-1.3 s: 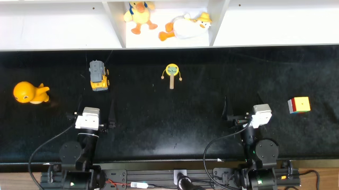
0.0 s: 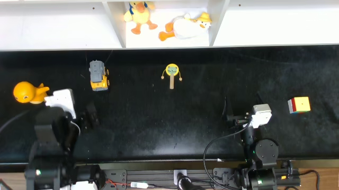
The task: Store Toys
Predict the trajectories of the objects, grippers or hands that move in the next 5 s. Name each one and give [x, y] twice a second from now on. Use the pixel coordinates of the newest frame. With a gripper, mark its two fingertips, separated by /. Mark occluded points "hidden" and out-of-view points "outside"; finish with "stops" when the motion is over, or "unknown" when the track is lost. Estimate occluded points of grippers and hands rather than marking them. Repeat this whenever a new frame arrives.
orange dinosaur toy: [31, 93] [31, 93] [31, 93] [31, 93] [31, 92] [31, 84] [31, 57] [32, 46] [33, 34] stops
robot's left gripper: [63, 109]/[92, 103] [36, 108]/[62, 95] [16, 111]/[42, 99] [8, 104]/[37, 96] [17, 93]/[32, 90] [30, 92]/[32, 91] [22, 54]/[25, 53] [25, 40]/[27, 40] [29, 32]/[32, 32] [28, 31]/[30, 31] [25, 30]/[32, 29]

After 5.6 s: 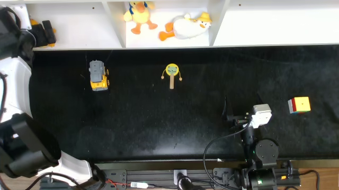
grey and yellow toy truck: [99, 75] [99, 75] [99, 75] [99, 75] [99, 75] [99, 75] [93, 72] [93, 43] [94, 31] stops
robot's left gripper: [20, 30]/[48, 25] [17, 32]/[46, 27] [41, 74]/[70, 69] [83, 75]/[109, 75] [93, 78]/[111, 76] [93, 80]/[108, 78] [85, 76]/[101, 74] [84, 40]/[100, 38] [84, 35]/[108, 32] [76, 64]/[103, 61] [67, 90]/[98, 88]

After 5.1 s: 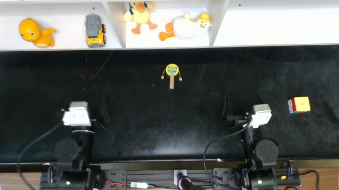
robot's left gripper: [72, 94]/[102, 94] [78, 97]/[107, 99] stops
robot's right gripper: [228, 97]/[257, 94] [228, 97]/[257, 94] [228, 97]/[257, 94] [228, 97]/[257, 94] [222, 106]/[248, 103] [219, 124]/[244, 119] [223, 123]/[248, 119] [221, 109]/[249, 104] [205, 102]/[231, 93] [203, 106]/[227, 96] [194, 95]/[219, 88]

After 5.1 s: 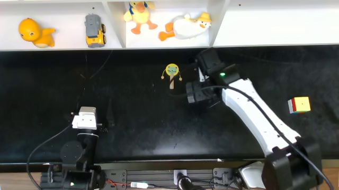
yellow rattle drum: [172, 74] hidden hidden hidden hidden hidden [234, 86] [235, 67] [237, 34] [237, 27] [239, 26]
robot's right gripper: [191, 96]/[216, 89] [165, 94]/[189, 89] [165, 85]/[189, 85] [167, 85]/[186, 85] [173, 82]/[176, 82] [181, 91]/[184, 91] [219, 101]/[222, 101] [242, 78]/[246, 78] [237, 44]/[240, 44] [237, 36]/[240, 36] [230, 39]/[252, 37]

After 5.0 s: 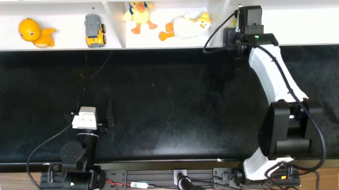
multicolored puzzle cube: hidden [299, 105] [299, 105] [299, 105] [299, 105] [299, 105] [299, 105] [299, 105] [298, 104] [299, 90] [300, 66]
robot's right gripper: [230, 39]/[252, 37] [239, 76]/[269, 74] [252, 119]/[285, 120] [256, 116]/[290, 119] [261, 118]/[295, 121] [287, 114]/[319, 121] [302, 118]/[333, 120] [288, 113]/[315, 110] [291, 108]/[308, 108] [292, 106]/[305, 107] [297, 72]/[312, 71]

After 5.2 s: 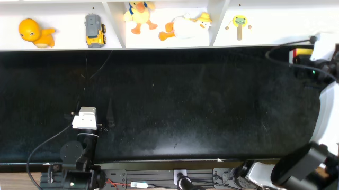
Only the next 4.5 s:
multicolored puzzle cube: [301, 57] [297, 33] [290, 34] stops
robot's right gripper: [295, 61]/[310, 60] [292, 35]/[306, 34] [285, 37]/[299, 36] [283, 36]/[300, 35] [279, 38]/[305, 37] [265, 67]/[295, 67] [240, 90]/[271, 90] [236, 95]/[266, 94] [231, 96]/[260, 93] [231, 96]/[260, 93]

